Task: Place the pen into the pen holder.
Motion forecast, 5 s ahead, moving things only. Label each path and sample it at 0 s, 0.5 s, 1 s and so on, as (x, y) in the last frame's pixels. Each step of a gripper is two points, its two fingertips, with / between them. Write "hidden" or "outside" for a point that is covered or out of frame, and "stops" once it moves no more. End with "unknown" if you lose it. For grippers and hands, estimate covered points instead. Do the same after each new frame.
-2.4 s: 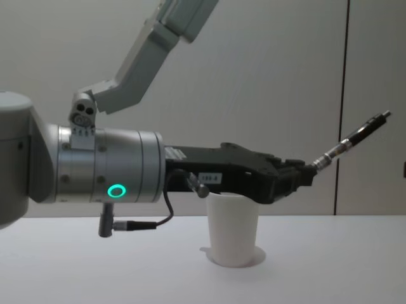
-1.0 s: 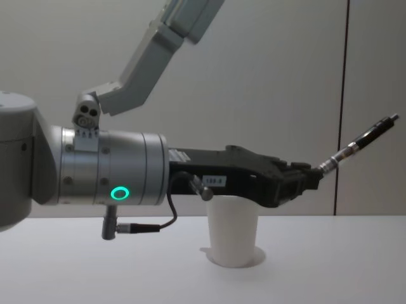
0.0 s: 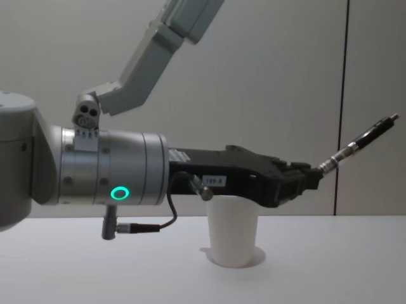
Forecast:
left gripper: (316, 179)/(308, 170) (316, 179)/(308, 170) (316, 179)/(308, 170) (316, 179)/(308, 170) (316, 179)/(308, 170) (316, 179)/(308, 170) (316, 179)/(308, 170) (316, 179)/(308, 170) (316, 179)/(308, 170) (320, 181)/(306, 169) (326, 184)/(304, 168)
right gripper: outside outside (383, 136)/(390, 168) (359, 137)/(368, 170) (339, 133)/(350, 167) (334, 126)/(344, 162) (338, 119)/(349, 155) (344, 119)/(352, 147) (347, 125)/(350, 139) (346, 127)/(347, 137) (343, 127)/(345, 135)

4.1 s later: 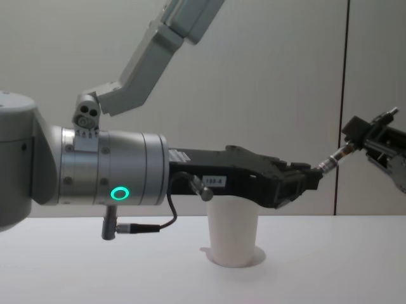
black and silver pen: (338, 158) (337, 160) (337, 162) (342, 158) (350, 150) (364, 133) (363, 124) (348, 116) (331, 114) (321, 110) (310, 111)
left gripper: (316, 179)/(308, 170) (321, 182)/(306, 169) (327, 184)/(303, 167) (334, 189)/(297, 165) (341, 193)/(291, 163) stops
right gripper: (348, 127)/(350, 137) (345, 127)/(347, 136) (343, 127)/(344, 135) (345, 123)/(347, 130) (350, 116)/(353, 122) (362, 103)/(364, 109) (361, 94)/(363, 99) (344, 87)/(348, 91) (326, 87)/(331, 90) (316, 84)/(320, 87) (305, 86)/(309, 89)

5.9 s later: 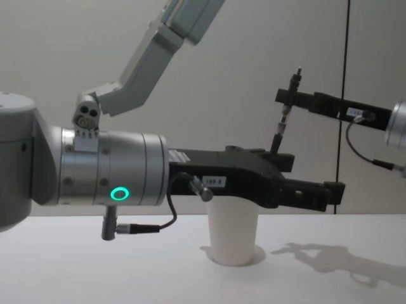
black and silver pen: (285, 118) (276, 121) (270, 123) hidden hidden hidden hidden hidden hidden hidden hidden
right gripper: (278, 96)/(283, 97) (269, 98)/(274, 100) (261, 102)/(265, 103) (251, 104)/(258, 105) (249, 103)/(263, 105) (263, 102)/(276, 105) (282, 105)/(292, 107) (301, 108)/(309, 110) (321, 115)/(327, 117) (342, 127)/(347, 128) (359, 140)/(363, 140)

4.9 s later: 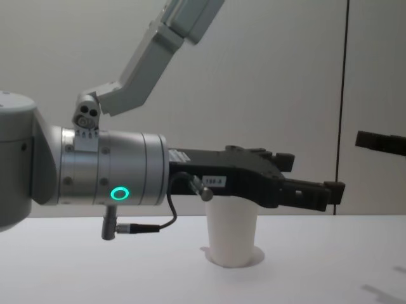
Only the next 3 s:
left gripper: (341, 193)/(291, 163) (341, 193)/(291, 163) (327, 190)/(277, 160) (299, 181)/(248, 154) (271, 172)/(218, 147) (242, 164)/(187, 141) (214, 157)/(156, 137)
right gripper: (358, 139)/(362, 139) (362, 143)/(367, 144) (357, 153)/(364, 155) (353, 160)/(382, 157) (350, 167)/(400, 160) (349, 167)/(405, 161) (350, 167)/(405, 161)

